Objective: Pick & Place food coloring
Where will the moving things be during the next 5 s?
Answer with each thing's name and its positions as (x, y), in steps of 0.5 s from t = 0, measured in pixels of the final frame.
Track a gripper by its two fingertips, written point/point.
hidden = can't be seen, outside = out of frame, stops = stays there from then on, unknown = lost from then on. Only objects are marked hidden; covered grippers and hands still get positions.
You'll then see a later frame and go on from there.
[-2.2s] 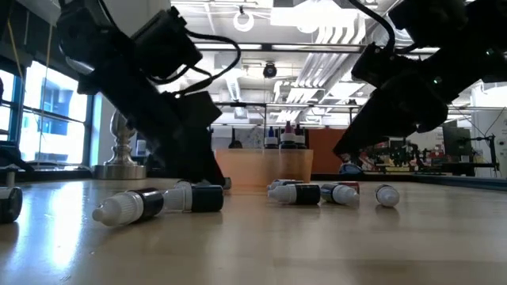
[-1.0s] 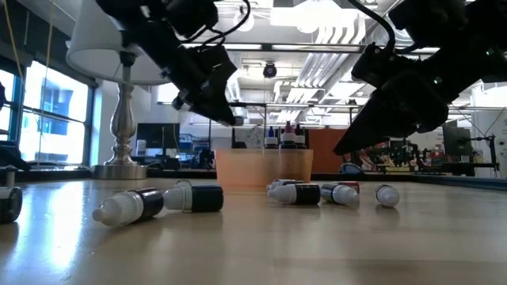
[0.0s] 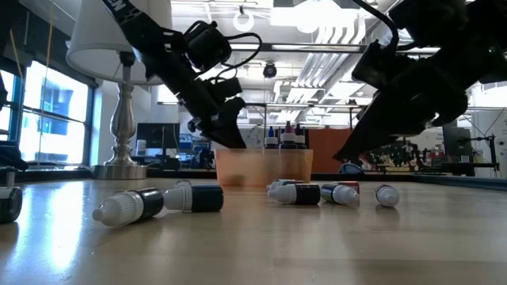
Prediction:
red food coloring bottle: (345, 188) (345, 188) (343, 188) (250, 87) (244, 105) hidden hidden hidden hidden hidden hidden
robot's left gripper: (239, 148)/(246, 148) (226, 100)/(231, 97) (199, 82)/(203, 77) (191, 67)/(194, 60) (185, 73)/(187, 67) (181, 76)/(184, 71) (165, 83)/(154, 71) (162, 78)/(136, 69) (210, 154)/(189, 149) (201, 188)/(180, 184) (205, 200)/(190, 198)
robot's right gripper: (340, 153)/(337, 154) (346, 194)/(343, 193) (339, 195)/(337, 194) (252, 90)/(254, 90) (244, 128)/(247, 126) (243, 149)/(247, 145) (241, 101)/(246, 100) (249, 40)/(253, 46) (292, 56)/(291, 57) (323, 116)/(321, 113) (327, 103)/(329, 105)

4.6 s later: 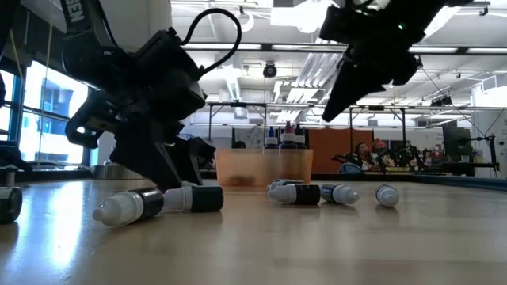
dark food coloring bottle with white cap: (186, 188) (193, 188) (195, 188) (208, 173) hidden hidden (240, 135) hidden hidden hidden hidden
dark food coloring bottle with white cap: (284, 185) (284, 185) (284, 185) (284, 185) (284, 185) (284, 185) (284, 185) (284, 185) (284, 185) (284, 185) (275, 172)
robot's left gripper: (200, 193)/(180, 190) (207, 199)/(193, 198) (204, 201)/(196, 201) (227, 162)/(224, 163) (248, 123)/(249, 126) (244, 138)/(245, 141) (249, 134)/(250, 136) (247, 153)/(248, 156) (245, 137)/(248, 142) (194, 74)/(194, 70) (160, 80)/(156, 73)
robot's right gripper: (324, 118)/(323, 116) (323, 93)/(325, 96) (315, 73)/(316, 78) (315, 72)/(316, 78) (313, 69)/(315, 75) (313, 69)/(314, 75) (313, 69)/(314, 75) (313, 69)/(314, 75) (317, 76)/(317, 83) (291, 115)/(289, 119) (280, 163)/(280, 160)

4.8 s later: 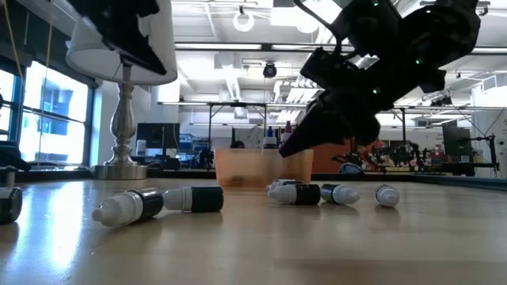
dark food coloring bottle with white cap: (284, 185) (262, 152) (240, 119) (228, 109) (231, 123) hidden hidden hidden hidden hidden hidden
dark food coloring bottle with white cap: (286, 188) (286, 188) (286, 188) (286, 188) (286, 188) (286, 188) (286, 188) (286, 188) (276, 179) (227, 132) (232, 141)
robot's left gripper: (167, 73)/(163, 67) (158, 85)/(153, 79) (158, 85)/(153, 78) (163, 78)/(159, 72) (160, 82)/(156, 75) (160, 82)/(155, 76) (157, 85)/(152, 78) stops
robot's right gripper: (279, 153)/(279, 150) (284, 197)/(284, 192) (276, 191)/(277, 190) (218, 101)/(223, 99) (236, 146)/(241, 144) (219, 132)/(226, 131) (252, 136)/(258, 134) (278, 180)/(285, 175) (283, 209)/(286, 206) (224, 133)/(230, 132) (229, 140)/(234, 139)

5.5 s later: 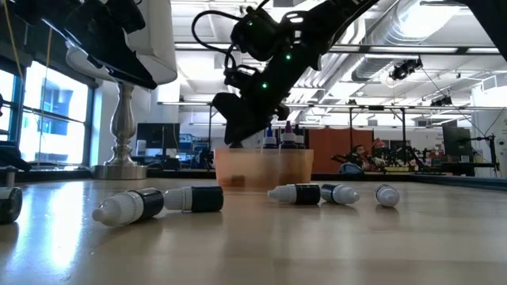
dark food coloring bottle with white cap: (387, 196) (387, 196) (381, 195) (368, 195) (355, 194) (345, 194) (339, 192) (334, 191) (330, 190) (329, 188) (323, 189)
robot's right gripper: (228, 140)/(235, 139) (205, 127)/(214, 127) (231, 158)/(237, 156) (326, 149)/(328, 153) (408, 181)/(387, 179) (376, 206)/(355, 196) (365, 182)/(351, 175) (345, 170)/(326, 160) (329, 176)/(308, 168) (336, 178)/(313, 171) (337, 184)/(314, 178)

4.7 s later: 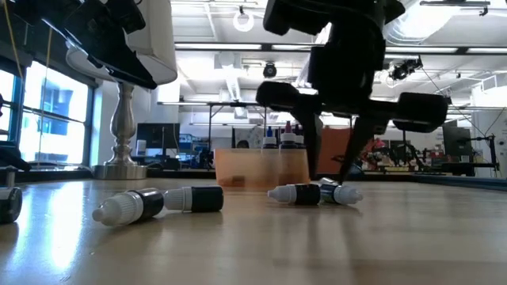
dark food coloring bottle with white cap: (329, 188) (318, 190) (301, 191) (298, 191) (290, 188) (257, 173) hidden hidden hidden hidden hidden
robot's left gripper: (157, 85)/(152, 78) (157, 85)/(152, 78) (157, 85)/(152, 78) (157, 85)/(152, 78) (157, 85)/(152, 78) (157, 85)/(152, 78) (157, 85)/(152, 78) (157, 85)/(152, 78) (165, 72)/(161, 61) (94, 57)/(78, 26) (43, 99)/(14, 80)
robot's right gripper: (338, 184)/(314, 178) (330, 183)/(308, 177) (308, 177)/(301, 175) (297, 173)/(303, 171) (297, 194)/(304, 190) (253, 175)/(256, 174) (237, 130)/(241, 129) (237, 151)/(242, 148) (230, 79)/(235, 77) (284, 103)/(285, 97) (309, 84)/(313, 78)

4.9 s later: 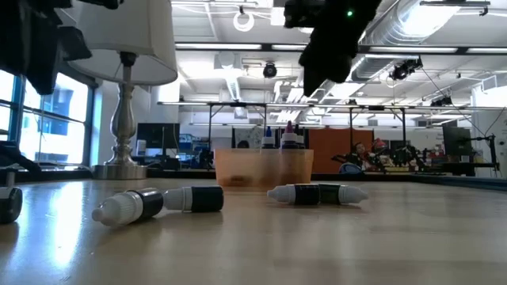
dark food coloring bottle with white cap: (5, 205) (5, 205) (5, 205) (2, 193) (1, 192) (2, 192) (4, 192) hidden hidden hidden (40, 188)
robot's left gripper: (46, 91)/(19, 71) (26, 138)/outside (25, 151)/(5, 136) outside (1, 117)/outside (48, 137)/(39, 145) (10, 152)/(30, 160) outside/(8, 196) outside outside (12, 204)/(18, 206)
robot's right gripper: (306, 93)/(310, 86) (301, 37)/(305, 35) outside outside outside/(291, 5) (308, 15)/(304, 24) (337, 29)/(332, 39) (357, 8)/(349, 20) (363, 4)/(355, 17) stops

